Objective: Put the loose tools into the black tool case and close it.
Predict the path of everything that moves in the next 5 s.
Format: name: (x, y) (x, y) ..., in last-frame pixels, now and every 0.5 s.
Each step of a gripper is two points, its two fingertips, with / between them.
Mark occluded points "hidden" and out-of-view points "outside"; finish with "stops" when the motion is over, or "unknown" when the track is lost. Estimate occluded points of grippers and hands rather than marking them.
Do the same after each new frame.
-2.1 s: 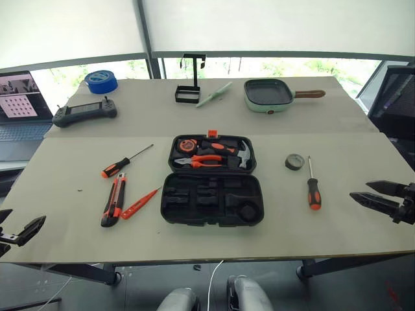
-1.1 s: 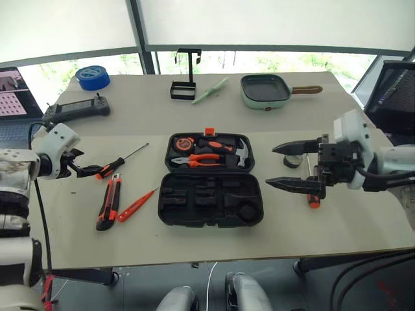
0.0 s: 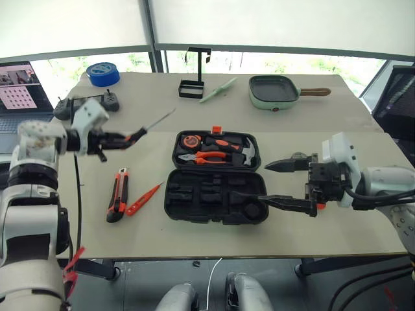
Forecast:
black and orange screwdriver: (143, 132) (204, 164) (206, 174) (207, 176) (207, 177) (207, 178) (206, 178) (202, 179) stops
black and orange screwdriver: (318, 185) (316, 183) (317, 184) (319, 185) (319, 185) (320, 186) (318, 186) (314, 185) (328, 177) (292, 161) (235, 163)
black electrical tape roll: (299, 160) (297, 159) (299, 159) (300, 160) (300, 160) (302, 161) (299, 161) (295, 161) (288, 161) hidden hidden
left gripper: (127, 136)/(132, 143) (187, 159)/(189, 169) (191, 168)/(194, 178) (198, 163)/(200, 181) (206, 170)/(208, 174) (209, 168)/(211, 173) (217, 145)/(217, 162) (213, 143)/(214, 172) (204, 146)/(205, 174) (191, 152)/(192, 181) (175, 163)/(176, 193)
right gripper: (264, 167)/(257, 198) (270, 170)/(259, 198) (273, 169)/(260, 195) (272, 169)/(259, 196) (272, 171)/(259, 197) (279, 171)/(264, 195) (316, 179)/(293, 192) (334, 191)/(308, 194) (340, 185)/(322, 184) (303, 166)/(292, 169) (247, 161)/(241, 171)

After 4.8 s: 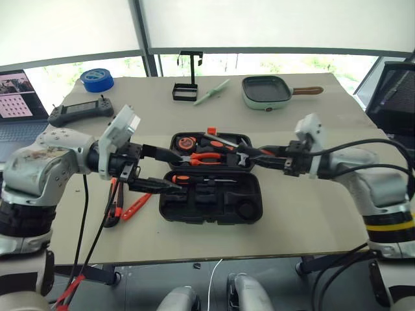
black and orange screwdriver: (245, 150) (220, 183) (220, 186) (219, 186) (220, 187) (218, 188) (221, 188) (218, 189) (219, 188) (221, 188) (223, 187)
orange voltage tester pen: (139, 204) (138, 203) (136, 205) (136, 205) (137, 204) (135, 206) (140, 203) (136, 206) (137, 204) (140, 199) (170, 173)
left gripper: (183, 159)/(183, 189) (163, 170)/(166, 201) (167, 161)/(171, 191) (168, 163)/(172, 192) (170, 162)/(174, 191) (144, 173)/(154, 197) (84, 210)/(101, 231) (119, 185)/(134, 206) (130, 198)/(142, 213) (135, 198)/(143, 205) (165, 169)/(169, 178)
right gripper: (258, 149)/(250, 159) (230, 178)/(228, 189) (229, 176)/(226, 194) (218, 176)/(217, 188) (208, 181)/(209, 186) (220, 158)/(218, 166) (239, 167)/(237, 198) (237, 167)/(231, 197) (237, 168)/(228, 197) (240, 168)/(230, 197) (245, 175)/(236, 203)

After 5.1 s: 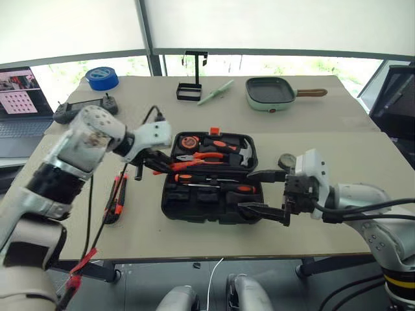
orange voltage tester pen: (177, 167) (193, 187) (194, 190) (194, 189) (194, 189) (193, 190) (193, 191) (193, 192) (190, 192) (195, 192) (194, 192)
orange and black utility knife: (116, 198) (114, 199) (116, 198) (116, 198) (116, 198) hidden hidden hidden (112, 200) (118, 196) (122, 187)
left gripper: (172, 162)/(175, 172) (188, 181)/(186, 191) (193, 183)/(190, 198) (198, 177)/(194, 195) (199, 172)/(199, 179) (199, 178)/(198, 183) (201, 181)/(199, 186) (199, 185)/(197, 189) (173, 156)/(176, 170) (71, 198)/(97, 209) (95, 188)/(113, 196)
right gripper: (246, 176)/(237, 205) (249, 178)/(237, 206) (251, 178)/(237, 205) (251, 178)/(237, 205) (252, 178)/(239, 205) (252, 178)/(238, 205) (252, 178)/(238, 204) (252, 178)/(238, 204) (246, 174)/(233, 200) (231, 180)/(228, 212) (233, 182)/(228, 213)

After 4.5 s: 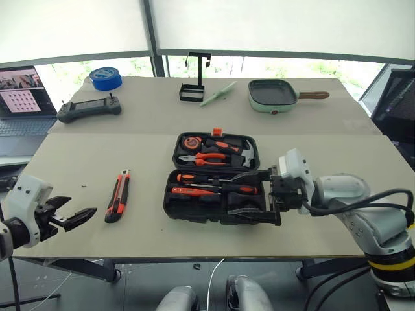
orange and black utility knife: (118, 196) (122, 187) (125, 177) (156, 168) (198, 205) stops
black electrical tape roll: hidden hidden (286, 162) (285, 162) (284, 161) (286, 161) (287, 161) (286, 161) (285, 161) (284, 161) (277, 169)
left gripper: (71, 198)/(97, 209) (95, 188)/(113, 196) (119, 178)/(128, 183) (154, 163)/(159, 175) (195, 196)/(191, 213) (199, 193)/(192, 219) (197, 195)/(193, 214) (192, 201)/(191, 208) (195, 181)/(194, 199) (198, 161)/(197, 190) (199, 164)/(198, 197)
right gripper: (231, 180)/(228, 212) (233, 182)/(228, 213) (235, 184)/(228, 215) (239, 189)/(232, 222) (245, 191)/(235, 222) (246, 191)/(235, 221) (246, 190)/(234, 220) (251, 186)/(238, 216) (271, 176)/(257, 201) (292, 165)/(277, 185) (280, 171)/(267, 186)

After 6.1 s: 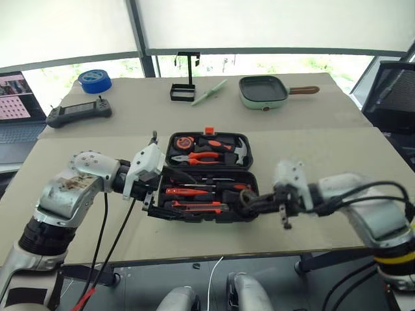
black and orange screwdriver: (198, 179) (202, 179) (202, 179) (202, 179) (204, 182) (208, 195) (208, 202) (208, 202) (207, 200) (207, 198) (207, 188)
black and orange screwdriver: (219, 186) (222, 187) (222, 187) (223, 187) (226, 190) (231, 204) (232, 211) (232, 210) (231, 208) (230, 205) (228, 196)
orange voltage tester pen: (189, 192) (192, 192) (192, 192) (192, 192) (194, 195) (197, 210) (198, 217) (198, 217) (197, 215) (196, 213) (197, 201)
orange and black utility knife: (196, 207) (198, 207) (198, 207) (199, 208) (202, 212) (205, 228) (206, 236) (207, 236) (206, 233) (206, 231) (204, 218)
black electrical tape roll: (248, 199) (249, 204) (249, 208) (249, 208) (253, 211) (260, 228) (262, 235) (262, 235) (261, 232) (261, 229) (257, 218)
black tool case: (209, 179) (212, 179) (212, 179) (212, 179) (215, 181) (220, 195) (221, 202) (221, 201) (220, 198) (219, 196) (219, 182)
left gripper: (196, 182)/(193, 217) (197, 181)/(194, 215) (189, 176)/(187, 205) (160, 169)/(164, 181) (165, 188)/(165, 193) (166, 207)/(165, 211) (167, 197)/(167, 200) (170, 167)/(171, 170) (171, 165)/(172, 169) (172, 163)/(172, 168) (171, 155)/(172, 159)
right gripper: (246, 201)/(243, 209) (249, 206)/(246, 216) (252, 202)/(251, 215) (270, 181)/(265, 189) (266, 191)/(266, 196) (274, 210)/(275, 214) (276, 198)/(271, 204) (273, 167)/(262, 175) (266, 165)/(260, 171) (259, 163)/(259, 167) (265, 157)/(264, 162)

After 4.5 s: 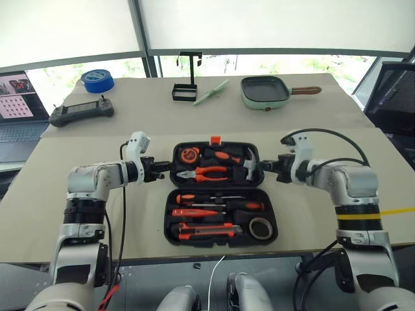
black and orange screwdriver: (207, 198) (207, 188) (206, 188) (206, 189) hidden hidden hidden hidden hidden hidden hidden
black and orange screwdriver: (230, 205) (228, 196) (227, 196) (226, 198) hidden hidden hidden hidden hidden hidden hidden
orange voltage tester pen: (196, 213) (197, 201) (196, 200) (194, 199) hidden hidden hidden hidden hidden hidden hidden
orange and black utility knife: (206, 231) (204, 218) (203, 216) (199, 216) hidden hidden hidden hidden hidden hidden hidden
black electrical tape roll: (261, 229) (257, 218) (255, 218) (252, 221) hidden hidden hidden hidden hidden hidden hidden
black tool case: (219, 196) (219, 182) (219, 181) (213, 191) (208, 197) (214, 195) (224, 192) (225, 192) stops
left gripper: (172, 163)/(172, 168) (171, 155)/(172, 159) (169, 156)/(170, 161) (145, 169)/(154, 177) (134, 168)/(147, 179) (168, 160)/(169, 165) (175, 183)/(174, 187) (211, 170)/(210, 174) (222, 183)/(220, 188) stops
right gripper: (259, 163)/(259, 167) (265, 157)/(264, 162) (271, 161)/(269, 165) (279, 197)/(275, 211) (273, 236)/(268, 255) (255, 231)/(254, 234) (265, 196)/(264, 199) (265, 208)/(263, 211) (252, 214)/(251, 217) (252, 198)/(251, 201) (256, 214)/(255, 217)

